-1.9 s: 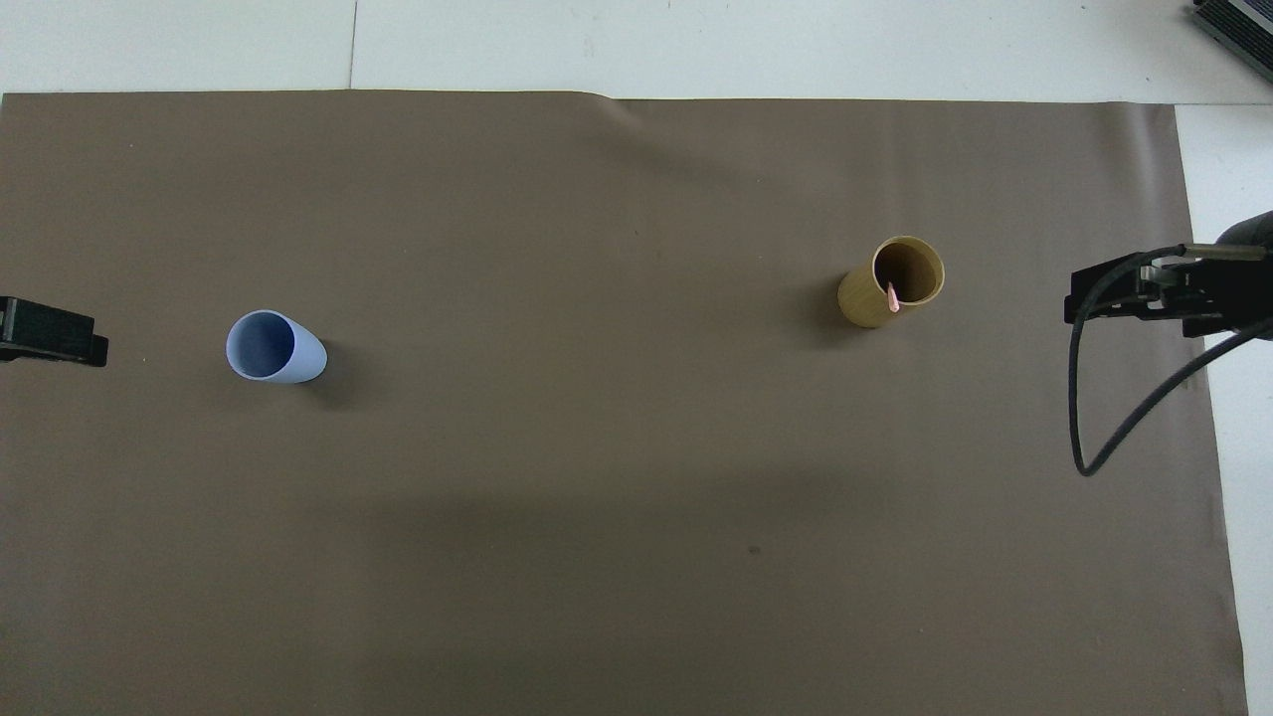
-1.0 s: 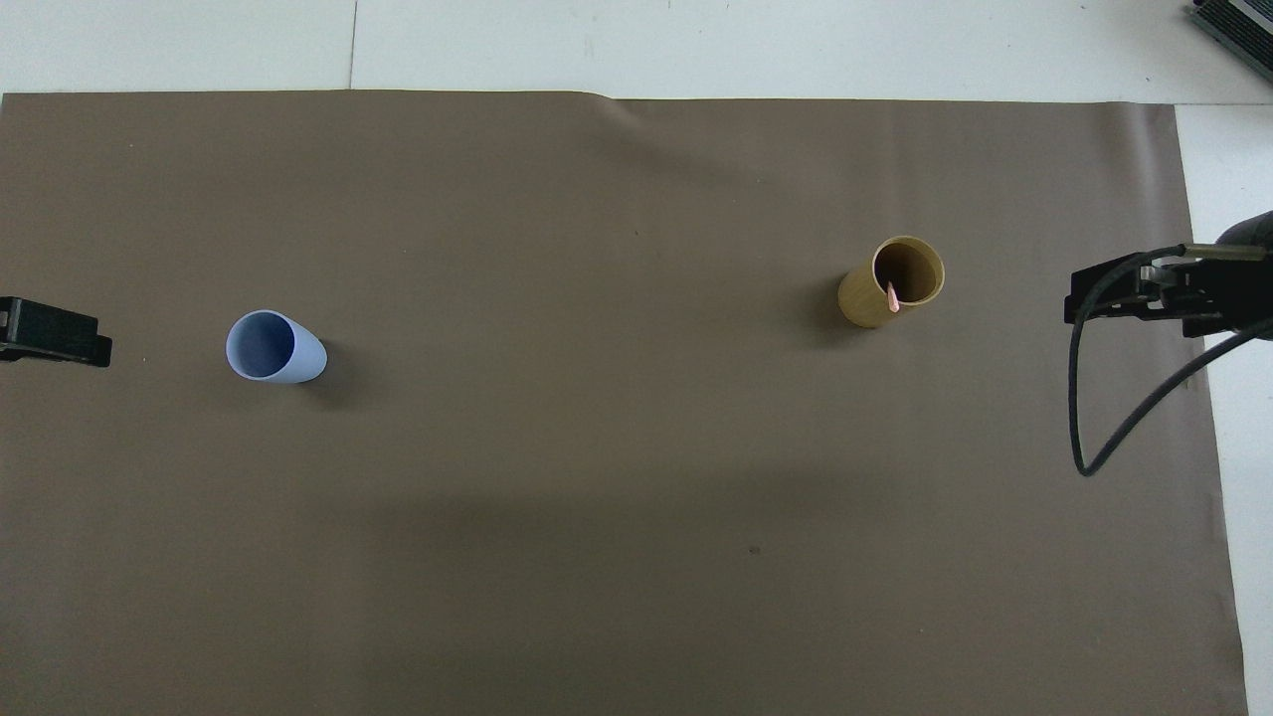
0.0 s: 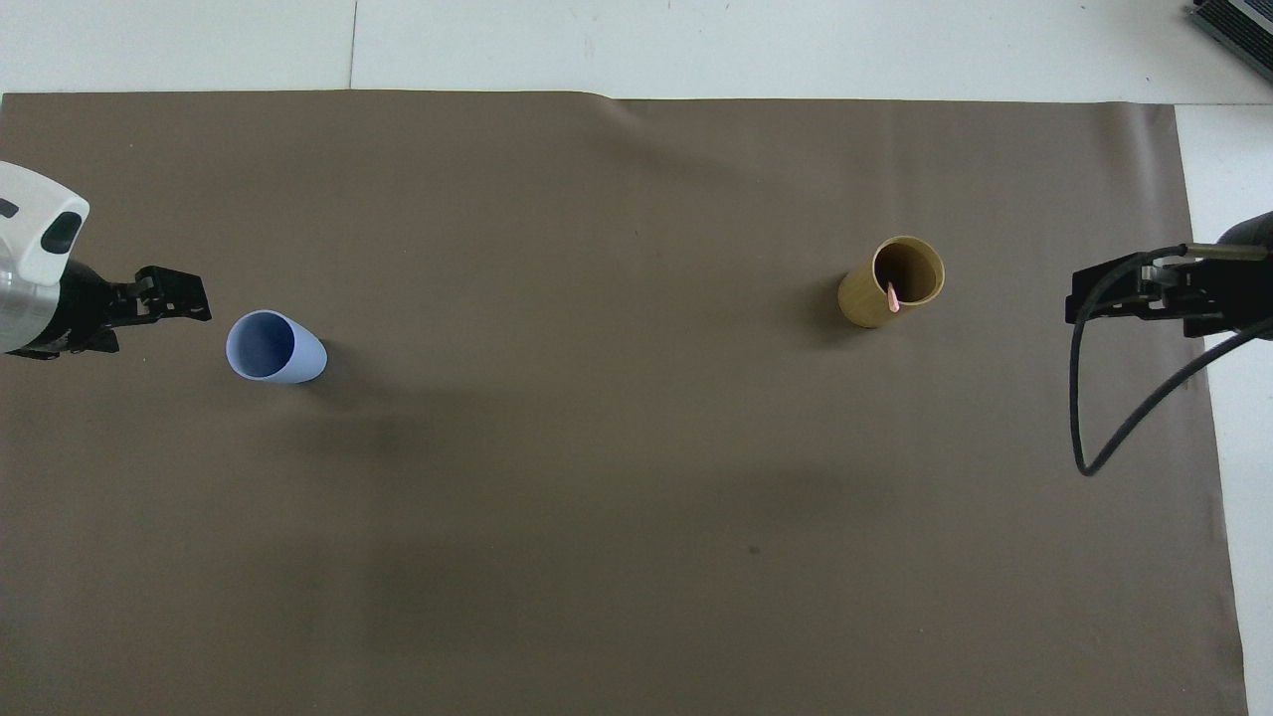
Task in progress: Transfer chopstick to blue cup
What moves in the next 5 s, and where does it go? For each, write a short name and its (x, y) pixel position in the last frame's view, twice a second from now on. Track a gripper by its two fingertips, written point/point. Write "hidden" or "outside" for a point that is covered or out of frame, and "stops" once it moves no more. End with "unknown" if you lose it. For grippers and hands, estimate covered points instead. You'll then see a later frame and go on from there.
blue cup: (276, 348) (276, 348) (278, 348) (330, 313) (405, 295) (525, 317) (593, 325) (625, 328) stops
left gripper: (209, 308)/(197, 312) (252, 322)/(230, 326) (276, 346)/(256, 352) (330, 309)/(313, 319) (410, 287)/(395, 301) (540, 306)/(523, 317) (613, 314)/(594, 325) (652, 311)/(623, 324) (618, 266)/(587, 277) (435, 234)/(416, 249) (311, 265)/(299, 280)
right gripper: (1066, 302)/(1066, 316) (1066, 302)/(1066, 316) (1066, 302)/(1066, 316) (1066, 302)/(1066, 316) (1066, 302)/(1066, 316) (1066, 302)/(1066, 316) (1066, 302)/(1066, 316) (1062, 298)/(1062, 312) (1021, 285)/(1021, 299) (930, 275)/(932, 289) (888, 287)/(894, 306)

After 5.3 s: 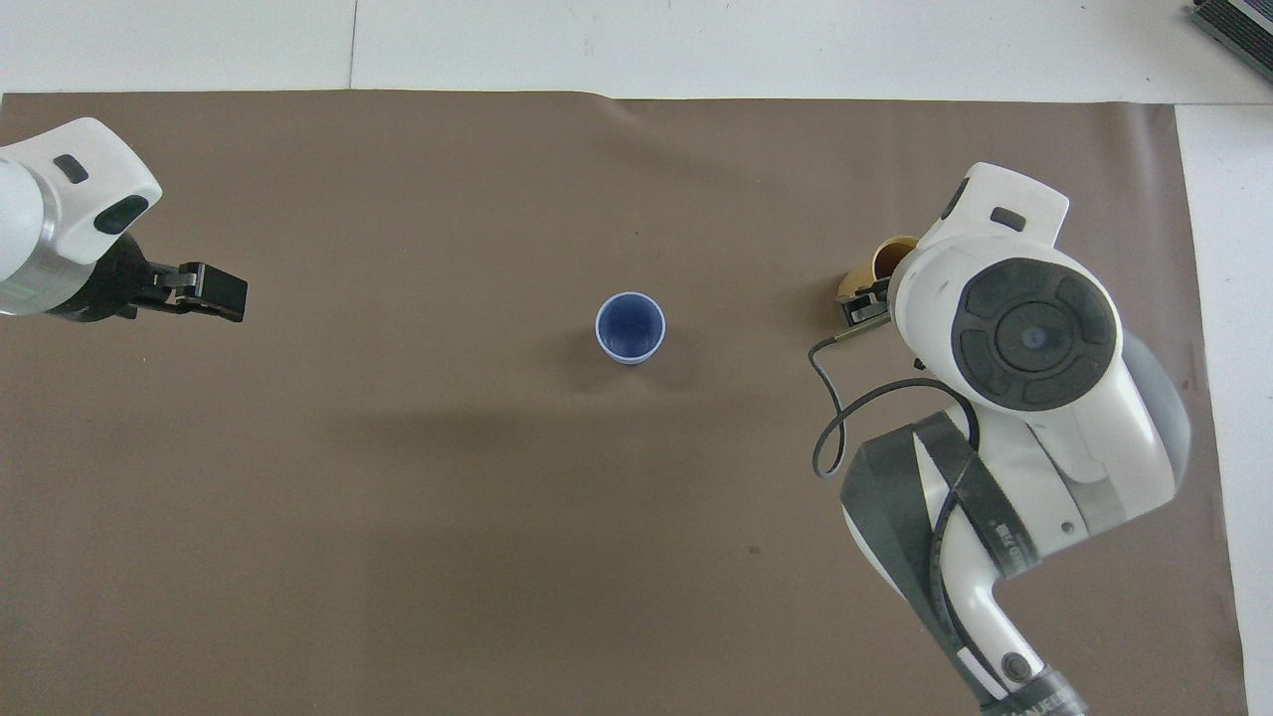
pink chopstick: hidden hidden (889, 298) (888, 297) (887, 284) (905, 265) (926, 250) (882, 260) (764, 287) (665, 307) (629, 296)
tan cylindrical holder: (891, 282) (891, 282) (891, 282) (890, 282) (887, 280) (884, 266) (879, 243) (879, 243) (879, 243) hidden hidden
left gripper: (247, 296)/(239, 310) (215, 318)/(210, 331) (174, 341)/(169, 351) (128, 345)/(124, 357) stops
right gripper: (871, 300)/(881, 322) (874, 307)/(891, 326) (881, 296)/(901, 313) (883, 294)/(896, 305) (889, 286)/(896, 294) (914, 265)/(918, 274) (944, 247)/(944, 257) (903, 254)/(903, 265) (783, 279)/(783, 291) (671, 301)/(672, 311) (633, 293)/(635, 305)

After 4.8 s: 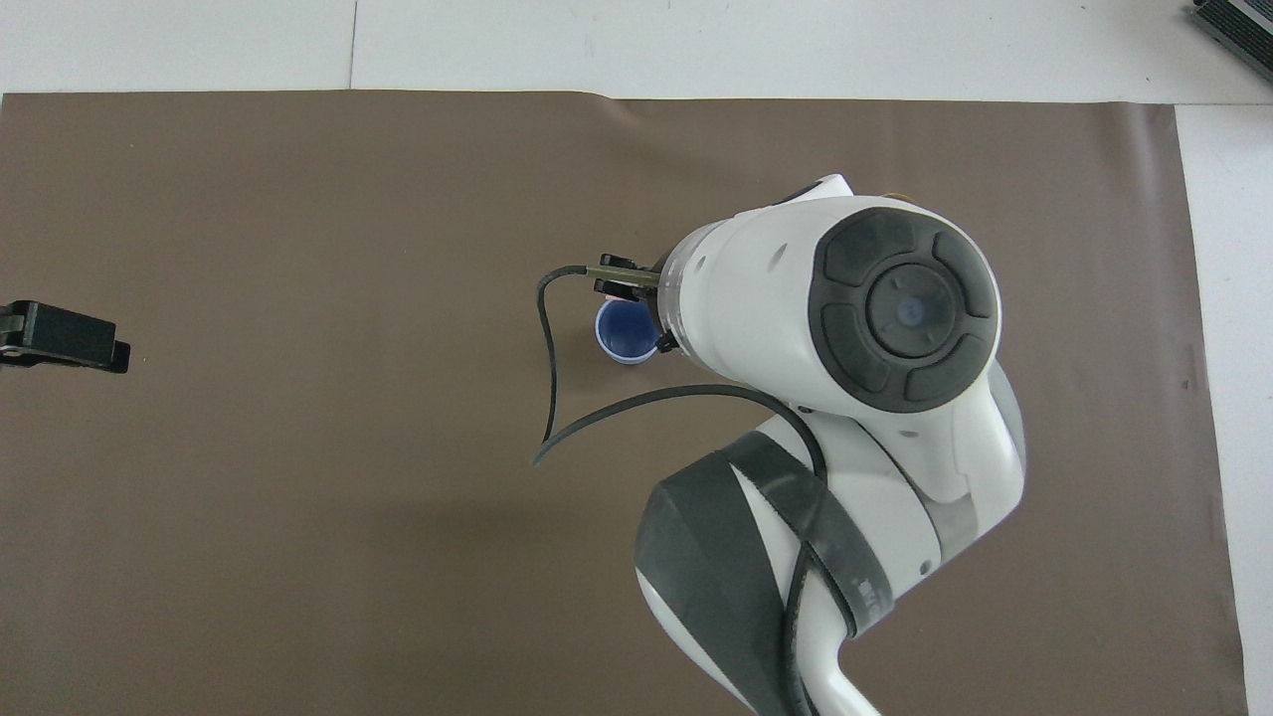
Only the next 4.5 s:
pink chopstick: (629, 296) hidden (629, 280) (650, 304) (645, 318) (646, 328) (656, 347) stops
right gripper: (633, 290)/(634, 302) (634, 298)/(636, 310) (633, 275)/(635, 287) (654, 296)/(656, 308) (647, 310)/(649, 320) (644, 320)/(647, 332) (639, 322)/(639, 349) (761, 247)/(764, 269) (931, 256)/(935, 274) (1031, 295)/(1033, 312)

